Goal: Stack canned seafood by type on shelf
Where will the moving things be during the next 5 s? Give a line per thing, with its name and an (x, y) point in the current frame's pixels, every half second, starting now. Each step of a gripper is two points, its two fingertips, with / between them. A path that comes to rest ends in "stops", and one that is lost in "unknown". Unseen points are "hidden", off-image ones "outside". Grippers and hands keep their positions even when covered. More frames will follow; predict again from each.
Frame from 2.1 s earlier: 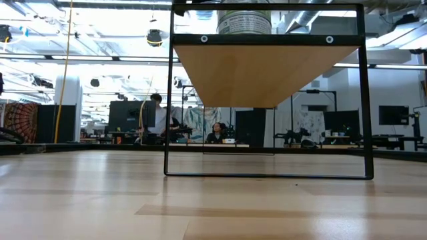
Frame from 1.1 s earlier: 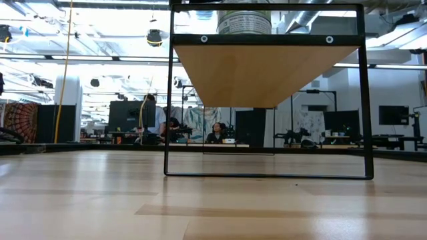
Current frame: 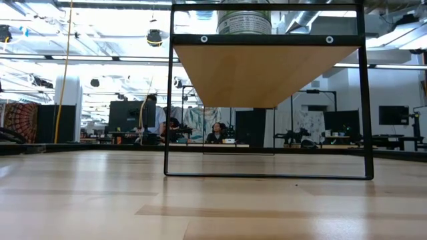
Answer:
robot's left gripper: outside outside (138, 7)/(129, 1) (135, 24)/(127, 19) (124, 32)/(118, 28) (111, 41)/(104, 35) (111, 49)/(103, 43) (112, 55)/(106, 51) (113, 60)/(111, 57) (111, 69)/(109, 66) (111, 70)/(109, 66)
robot's right gripper: outside (326, 4)/(323, 26) (333, 42)/(329, 60) (346, 27)/(339, 45) (353, 38)/(344, 56) (352, 18)/(345, 35) (344, 33)/(338, 50) (335, 30)/(329, 43) (323, 55)/(322, 68) (323, 62)/(321, 75) (323, 67)/(321, 80)

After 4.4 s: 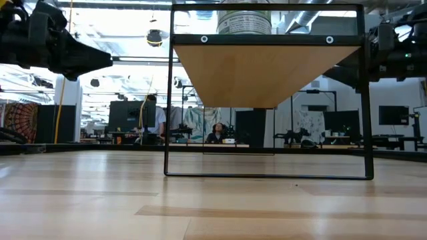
robot's right gripper: (323, 62)/(321, 74) (323, 64)/(321, 78) (323, 78)/(322, 90) stops

